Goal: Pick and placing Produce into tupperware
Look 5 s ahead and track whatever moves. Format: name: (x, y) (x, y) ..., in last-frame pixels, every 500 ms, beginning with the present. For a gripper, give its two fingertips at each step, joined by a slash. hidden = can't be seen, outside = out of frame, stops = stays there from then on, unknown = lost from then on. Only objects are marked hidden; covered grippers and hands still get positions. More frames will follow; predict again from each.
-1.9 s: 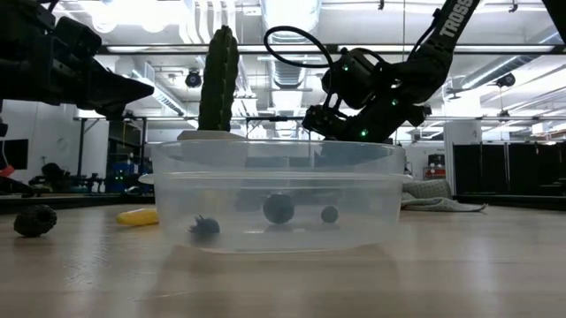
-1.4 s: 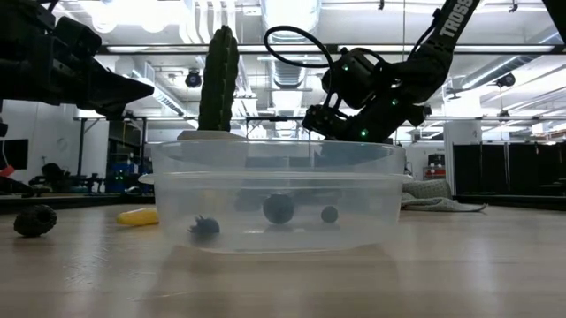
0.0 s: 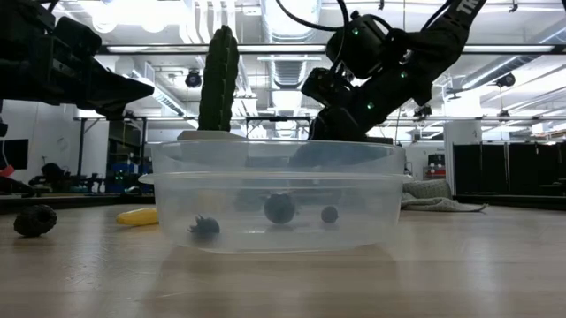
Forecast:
small red strawberry: (285, 200) (285, 200) (285, 200) (285, 200) (285, 200) (285, 200) (285, 200) (285, 186) (281, 139) (284, 111) (294, 105)
robot's right gripper: (287, 169)/(288, 166) (292, 179)/(288, 170) (287, 190)/(282, 180) (288, 200)/(283, 190) (279, 213)/(275, 202) (285, 209)/(281, 200) (285, 209)/(283, 202) (285, 206)/(284, 203) (273, 136)/(272, 135) (277, 95)/(274, 97) (289, 92)/(285, 94)

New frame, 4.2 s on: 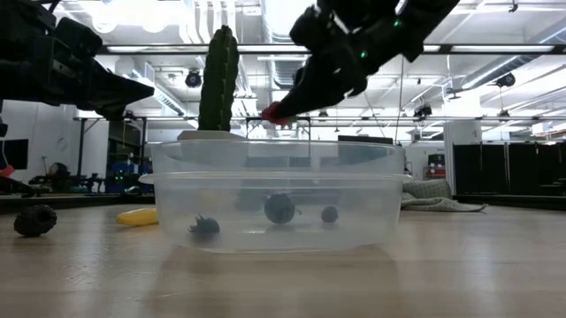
clear plastic tupperware: (278, 196) (278, 196) (278, 196) (278, 196) (278, 196) (278, 196) (278, 196) (278, 196) (278, 196) (252, 196) (213, 196)
small red strawberry: (278, 114) (288, 109) (297, 111) (300, 147) (302, 168) (307, 189) (310, 204) (310, 204) (310, 204) (298, 204) (279, 205)
dark cherry with stem: (279, 208) (279, 208) (279, 208) (279, 208) (279, 208) (279, 208) (279, 208) (279, 208) (279, 208) (257, 209) (229, 210)
dark blueberry: (205, 228) (205, 228) (205, 228) (205, 228) (205, 228) (205, 228) (205, 228) (205, 228) (205, 228) (177, 230) (135, 234)
dark blueberry: (329, 215) (329, 215) (329, 215) (329, 215) (329, 215) (339, 215) (344, 216) (340, 216) (339, 216) (322, 216) (300, 217)
robot's right gripper: (274, 114)/(272, 115) (281, 85)/(278, 88) (293, 128)/(289, 129) (296, 174)/(292, 171) (297, 175)/(293, 171) (298, 176)/(293, 171) (292, 162)/(286, 159) (254, 118)/(253, 115) (251, 140)/(251, 136) (256, 179)/(249, 168) (251, 188)/(244, 178)

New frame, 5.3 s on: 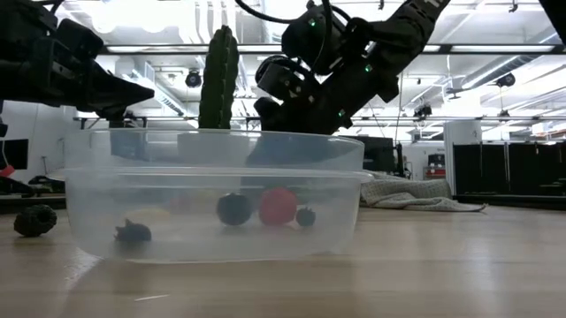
robot's right gripper: (251, 183)/(244, 173) (252, 185)/(244, 175) (253, 186)/(243, 175) (251, 194)/(242, 182) (250, 192)/(241, 181) (249, 190)/(239, 180) (249, 190)/(239, 180) (249, 208)/(240, 199) (241, 206)/(234, 198) (237, 189)/(232, 182) (246, 194)/(237, 183)

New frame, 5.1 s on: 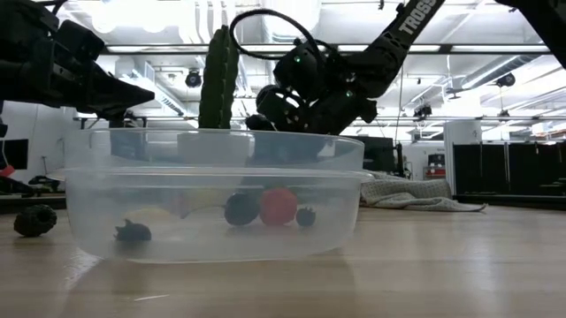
large leafy red strawberry: (250, 200) (250, 200) (250, 200) (250, 200) (250, 194) (256, 136) (268, 85) (280, 114) (291, 138) (294, 143) (293, 195)
robot's right gripper: (249, 196)/(240, 185) (256, 201)/(245, 189) (260, 208)/(249, 196) (259, 209)/(249, 197) (257, 206)/(252, 198) (256, 131)/(252, 128) (268, 68)/(260, 69) (280, 105)/(268, 108) (298, 139)/(282, 142) (301, 141)/(280, 147) (294, 132)/(269, 139)

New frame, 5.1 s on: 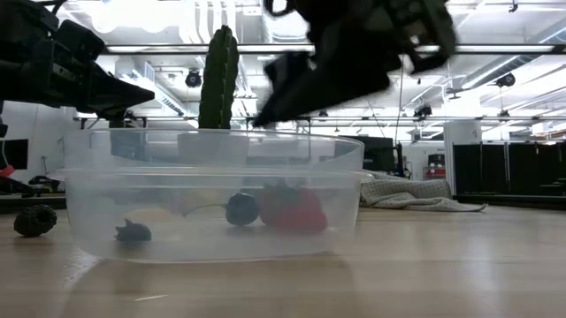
robot's left gripper: (151, 101)/(151, 101) (150, 101)/(150, 101) (150, 101)/(150, 101) (150, 101)/(150, 101) (150, 101)/(150, 101) (146, 56)/(145, 55) outside (152, 16)/(138, 6) (129, 85)/(114, 73) (168, 112)/(155, 103) (156, 140)/(156, 126)
robot's right gripper: (277, 111)/(257, 117) (324, 14)/(319, 19) (404, 46)/(400, 53) (420, 20)/(415, 26) (426, 38)/(421, 42) (417, 28)/(414, 32) (410, 22)/(407, 26) (408, 26)/(405, 29) stops

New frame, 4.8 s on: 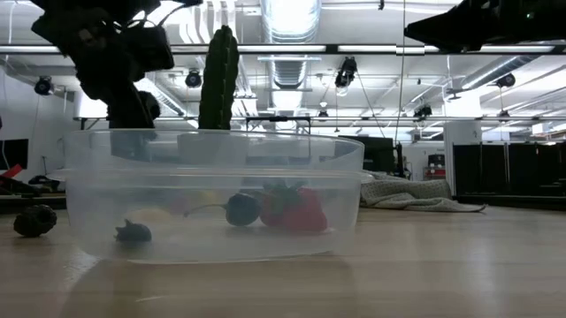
robot's left gripper: (157, 132)/(149, 121) (155, 159)/(164, 144) (153, 177)/(165, 161) (146, 193)/(159, 182) (151, 201)/(164, 193) (150, 207)/(163, 200) (147, 215)/(159, 209) (146, 218)/(159, 211) (147, 221)/(160, 215) (149, 220)/(155, 218) (149, 218)/(149, 218)

